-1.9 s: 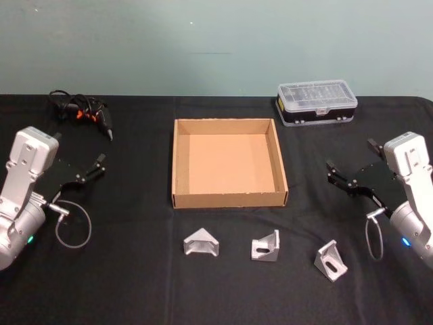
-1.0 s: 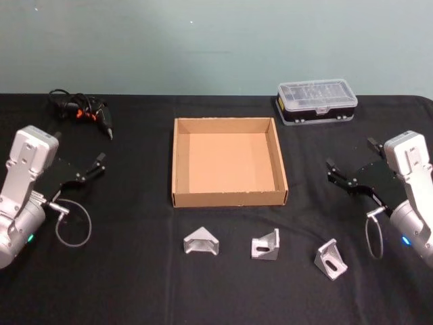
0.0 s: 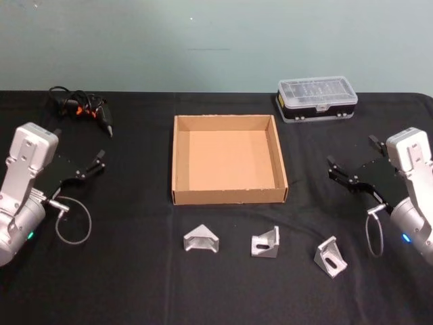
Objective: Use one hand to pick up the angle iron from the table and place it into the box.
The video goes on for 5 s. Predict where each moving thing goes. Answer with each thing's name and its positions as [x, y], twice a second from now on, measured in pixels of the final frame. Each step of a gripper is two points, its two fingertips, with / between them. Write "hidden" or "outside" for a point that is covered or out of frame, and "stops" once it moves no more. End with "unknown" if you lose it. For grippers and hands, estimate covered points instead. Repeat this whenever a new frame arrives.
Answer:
silver angle bracket: [331, 259] [331, 259] [331, 259] [331, 259] [331, 259] [331, 259] [331, 259] [331, 258] [331, 253] [332, 239] [317, 207]
robot's right gripper: [332, 161]/[371, 141] [338, 159]/[377, 136] [341, 170]/[380, 142] [332, 217]/[366, 194] [324, 255]/[356, 231] [322, 262]/[353, 237] [314, 261]/[344, 235] [309, 260]/[339, 234] [312, 255]/[332, 237] [318, 252]/[331, 240] [308, 203]/[323, 190]

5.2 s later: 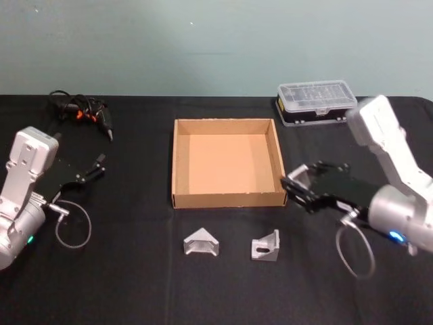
silver angle bracket: [301, 182] [261, 154] [254, 150] [256, 157] [258, 168] stops
robot's right gripper: [288, 180]/[303, 168] [248, 152]/[262, 141] [240, 151]/[253, 140] [243, 157]/[255, 147] [242, 159]/[261, 143] [241, 153]/[270, 131] [259, 148]/[290, 123] [273, 172]/[299, 139] [284, 236]/[294, 191] [293, 269]/[299, 224] [290, 274]/[296, 231]

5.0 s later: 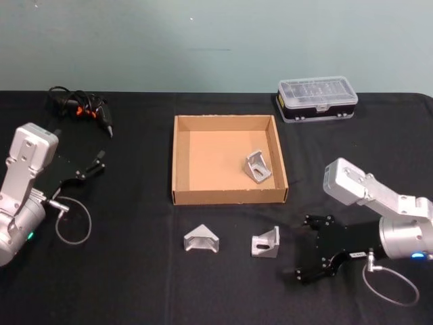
silver angle bracket: [266, 244] [266, 244] [266, 244] [266, 245] [266, 243] [261, 226] [245, 177] [229, 152] [219, 159] [215, 167] [213, 174]
robot's right gripper: [290, 274]/[296, 231] [282, 264]/[290, 223] [270, 257]/[278, 217] [266, 258]/[272, 220] [267, 250]/[271, 228] [265, 240]/[269, 221] [248, 188]/[256, 171] [226, 157]/[236, 143] [216, 165]/[225, 151] [213, 170]/[222, 157] [212, 176]/[227, 155]

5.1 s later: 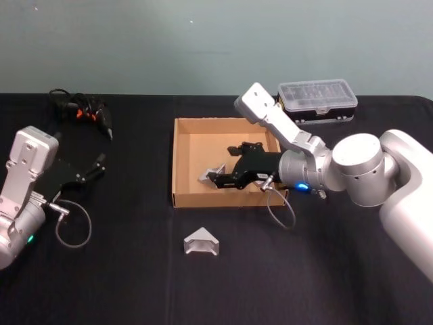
silver angle bracket: [202, 241] [202, 241] [202, 241] [202, 241] [202, 241] [202, 241] [202, 241] [202, 241] [203, 238] [212, 217] [234, 172]
robot's right gripper: [213, 174]/[230, 151] [221, 169]/[246, 138] [228, 220]/[251, 183] [220, 265]/[242, 226] [210, 267]/[231, 228] [205, 259]/[226, 222] [201, 256]/[223, 219] [205, 247]/[218, 225] [212, 239]/[216, 233] [219, 224]/[222, 220] [249, 167]/[252, 163]

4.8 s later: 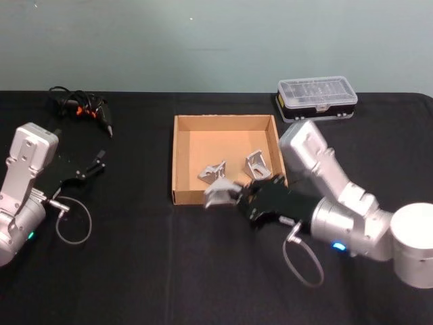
silver angle bracket: [223, 193] [251, 142] [249, 132] [236, 133] [233, 137] [229, 142] [227, 146] [230, 152] stops
robot's right gripper: [232, 194]/[235, 190] [264, 143]/[267, 140] [258, 132]/[261, 130] [244, 131]/[247, 128] [239, 136]/[242, 133] [237, 141]/[239, 138] [233, 146]/[238, 141] [231, 145]/[248, 129] [235, 134]/[263, 106] [266, 137]/[299, 107] [296, 151]/[331, 122]

